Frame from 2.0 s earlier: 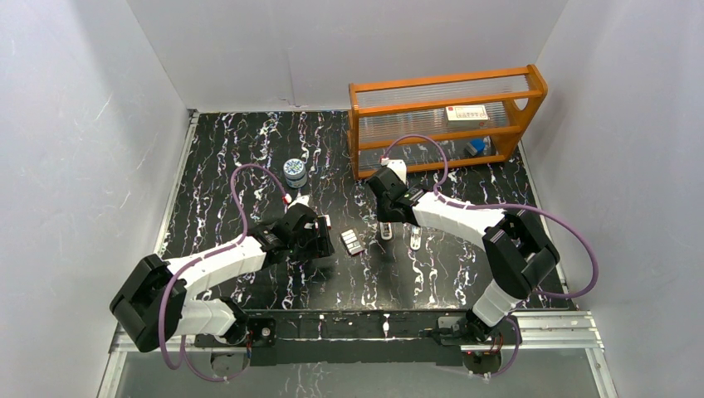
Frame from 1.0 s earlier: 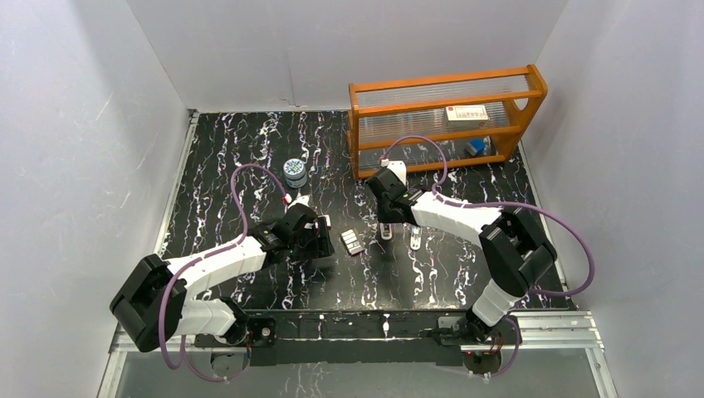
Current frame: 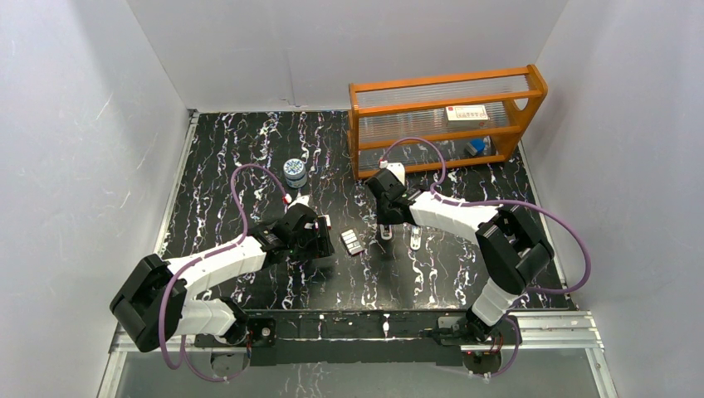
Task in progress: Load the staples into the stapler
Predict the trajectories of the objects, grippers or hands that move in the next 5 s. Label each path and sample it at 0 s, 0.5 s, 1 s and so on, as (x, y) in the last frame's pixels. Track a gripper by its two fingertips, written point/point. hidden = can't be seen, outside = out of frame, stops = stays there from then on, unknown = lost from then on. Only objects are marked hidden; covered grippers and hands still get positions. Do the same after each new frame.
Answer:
robot's right gripper: (383, 218)/(389, 218) (382, 216)/(389, 216) (360, 225)/(365, 224) (348, 242)/(358, 239) (353, 241)/(362, 238) (352, 241)/(359, 238) (353, 239)/(358, 237) (354, 237)/(359, 236) (355, 230)/(359, 228) (385, 260)/(390, 258) (385, 273)/(390, 271)

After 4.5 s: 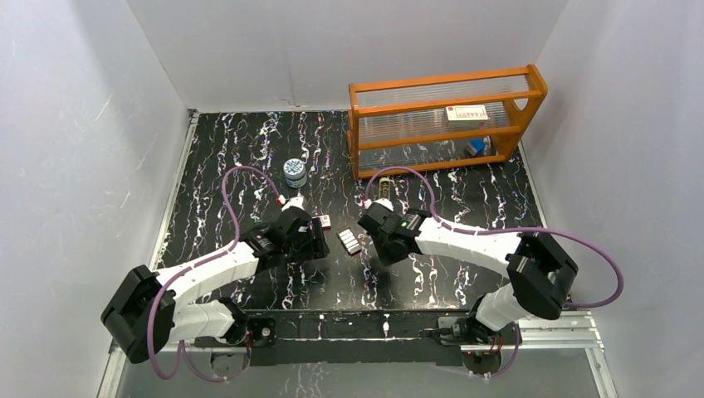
robot's right gripper: (385, 261)/(390, 260) (385, 273)/(390, 271) (382, 273)/(393, 269) (385, 268)/(397, 266) (387, 274)/(398, 273) (390, 275)/(396, 275) (391, 277)/(399, 276) (391, 274)/(399, 274) (392, 272)/(396, 272) (397, 261)/(400, 261) (414, 226)/(417, 227)

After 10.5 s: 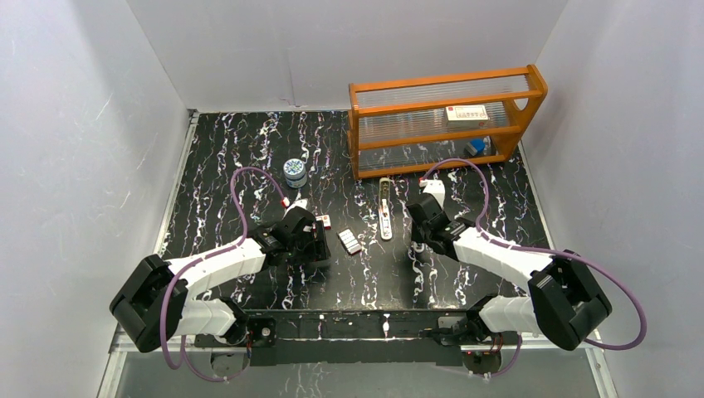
light blue stapler: (419, 231) (419, 231) (419, 231) (419, 231) (419, 231) (419, 231) (419, 231) (419, 231) (417, 230) (413, 238) (408, 252)
robot's left gripper: (308, 257)/(329, 254) (308, 257)/(329, 254) (308, 257)/(329, 254) (308, 257)/(329, 254) (308, 257)/(329, 254) (309, 257)/(329, 254) (309, 257)/(329, 254) (314, 251)/(335, 248) (324, 244)/(349, 242) (362, 260)/(376, 258) (378, 276)/(389, 273)
robot's right gripper: (417, 230)/(421, 230) (418, 230)/(422, 230) (419, 231)/(422, 231) (418, 232)/(422, 232) (417, 233)/(424, 233) (417, 232)/(421, 232) (411, 226)/(423, 227) (410, 215)/(433, 217) (413, 220)/(422, 220) (414, 224)/(421, 224) (407, 237)/(414, 237)

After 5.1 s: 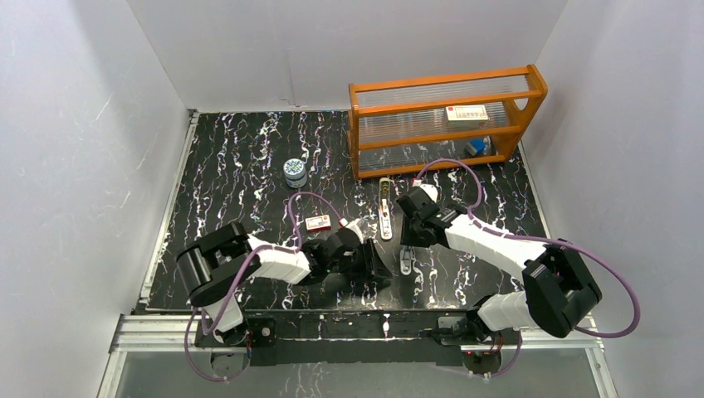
robot's right gripper: (405, 241)/(412, 241) (400, 246)/(407, 247) (399, 247)/(406, 248) (400, 250)/(407, 251) (398, 268)/(406, 269) (396, 272)/(410, 275) (401, 272)/(410, 274) (407, 261)/(412, 262) (402, 270)/(406, 270) (402, 268)/(405, 268) (402, 255)/(411, 257)

